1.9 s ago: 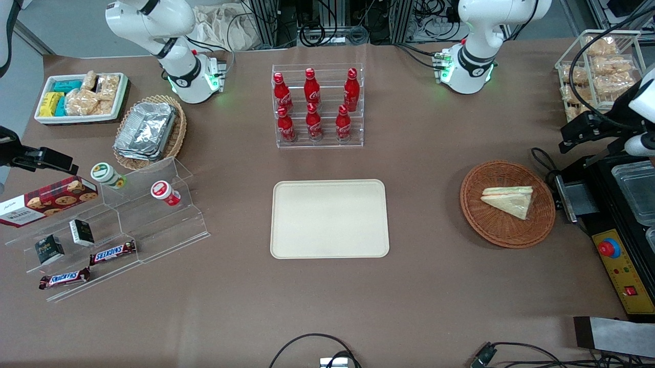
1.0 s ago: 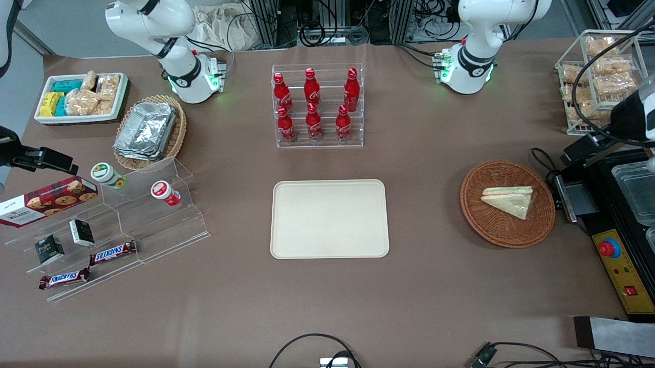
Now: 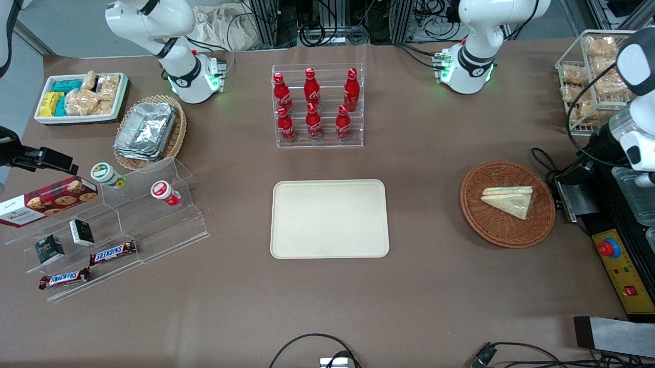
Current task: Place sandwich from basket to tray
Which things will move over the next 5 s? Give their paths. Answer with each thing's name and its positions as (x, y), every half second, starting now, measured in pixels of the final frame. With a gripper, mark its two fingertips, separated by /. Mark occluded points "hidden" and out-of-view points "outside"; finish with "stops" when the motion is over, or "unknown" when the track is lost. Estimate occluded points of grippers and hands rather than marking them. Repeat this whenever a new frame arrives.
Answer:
triangular wrapped sandwich: (511, 200) (511, 200) (511, 200) (511, 200) (511, 200) (511, 200) (511, 200) (510, 201) (511, 196) (510, 185) (483, 187)
gripper: (560, 180)/(579, 156) (543, 188)/(557, 165) (530, 193)/(541, 171) (525, 200)/(532, 179) (521, 205)/(527, 183) (519, 207)/(525, 185) (517, 206)/(521, 190) (517, 202)/(518, 196) (520, 195)/(522, 192) (517, 183)/(521, 180) (488, 183)/(493, 182)

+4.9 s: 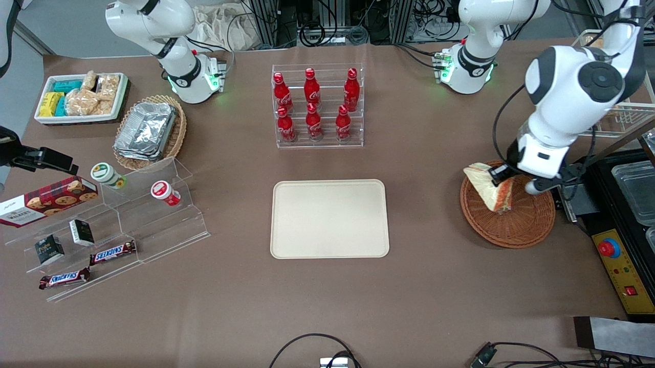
triangular wrapped sandwich: (489, 187) (463, 187) (431, 186) (413, 194) (397, 202) (380, 210) (371, 211) (366, 214) (362, 216) stops
gripper: (496, 184)/(501, 182) (467, 181)/(473, 180) (434, 179)/(439, 179) (410, 185)/(416, 185) (384, 195)/(389, 194) (378, 204)/(383, 204) (363, 203)/(368, 202) (365, 210)/(370, 210) (357, 211)/(362, 211) (357, 211)/(362, 211) (356, 214)/(367, 213)

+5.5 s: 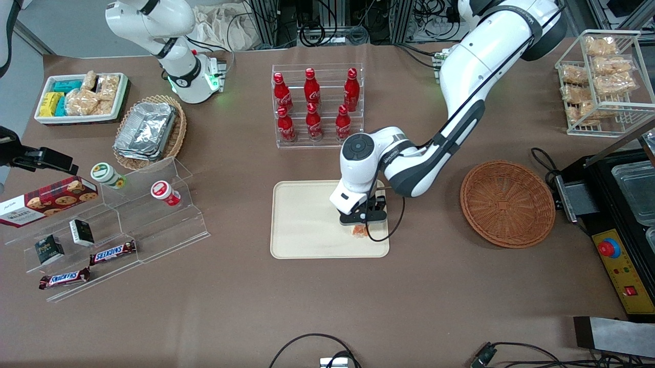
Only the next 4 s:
gripper: (353, 218)/(371, 216) (363, 225)/(382, 222) (406, 239)/(426, 229) (470, 234)/(493, 224) (517, 218)/(548, 211) (559, 187)/(604, 183) (580, 148)/(628, 148) (582, 137)/(632, 138) (582, 138)/(631, 138)

